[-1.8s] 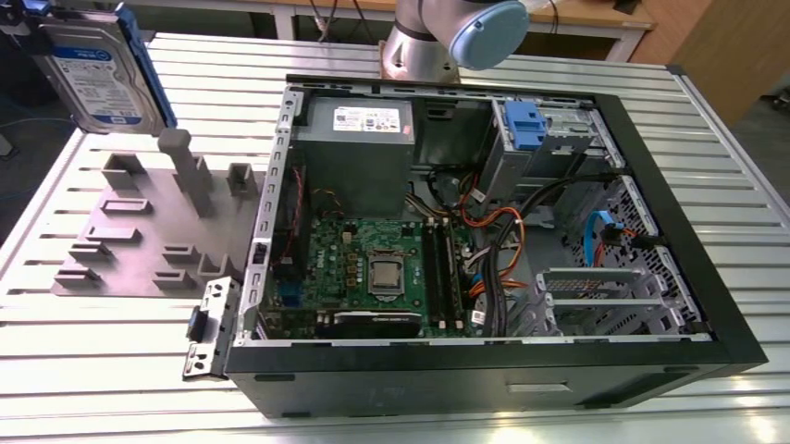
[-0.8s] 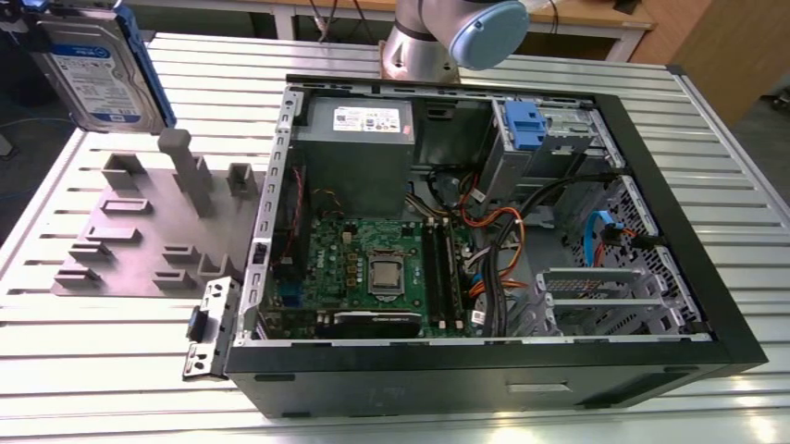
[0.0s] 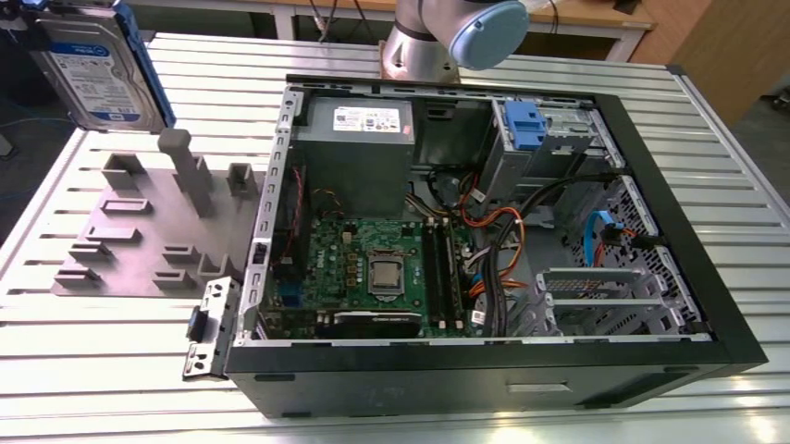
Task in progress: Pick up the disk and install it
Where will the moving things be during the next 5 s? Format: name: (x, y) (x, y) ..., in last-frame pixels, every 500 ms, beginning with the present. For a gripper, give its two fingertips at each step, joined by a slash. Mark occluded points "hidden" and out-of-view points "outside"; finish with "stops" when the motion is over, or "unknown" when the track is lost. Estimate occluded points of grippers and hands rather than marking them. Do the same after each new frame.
hard disk in blue caddy: (99, 68) (98, 66) (96, 64) (96, 63) (95, 61) (94, 59) (94, 59) (93, 57) (92, 55) stops
black robot gripper: (38, 47)/(43, 37) (37, 45)/(42, 35) (36, 43)/(41, 33) (35, 41)/(40, 31) (33, 39)/(38, 29) (32, 37)/(37, 28) (32, 37)/(37, 27) (30, 35)/(35, 25) (29, 33)/(34, 23) stops

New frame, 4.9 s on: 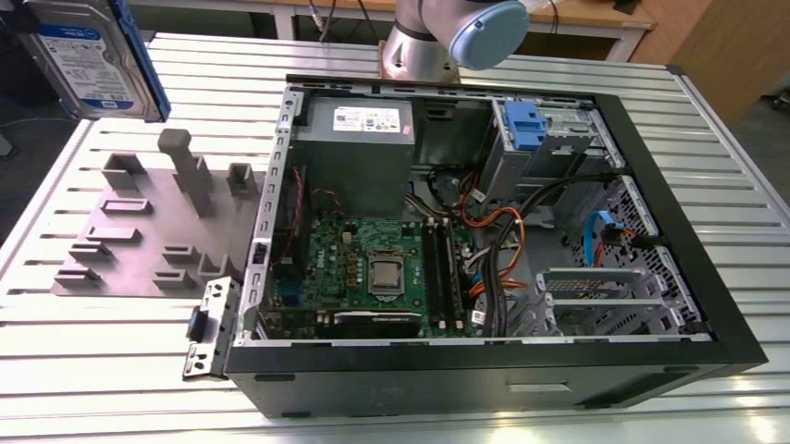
black robot gripper: (27, 30)/(32, 20) (26, 28)/(31, 18) (24, 26)/(29, 16) (23, 24)/(28, 14) (22, 23)/(27, 14) (21, 21)/(26, 12) (21, 20)/(25, 11) (19, 19)/(24, 9) stops

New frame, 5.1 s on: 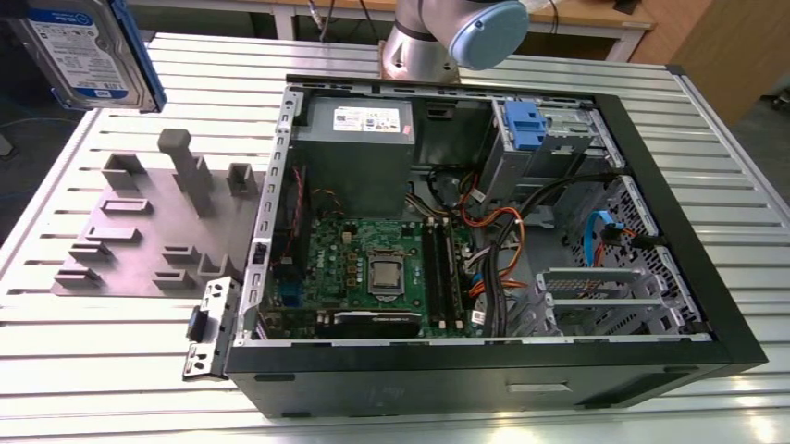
hard disk in blue caddy: (83, 39) (81, 37) (80, 35) (79, 33) (78, 30) (76, 28) (75, 26) (75, 26) (75, 25) (73, 22) (70, 16)

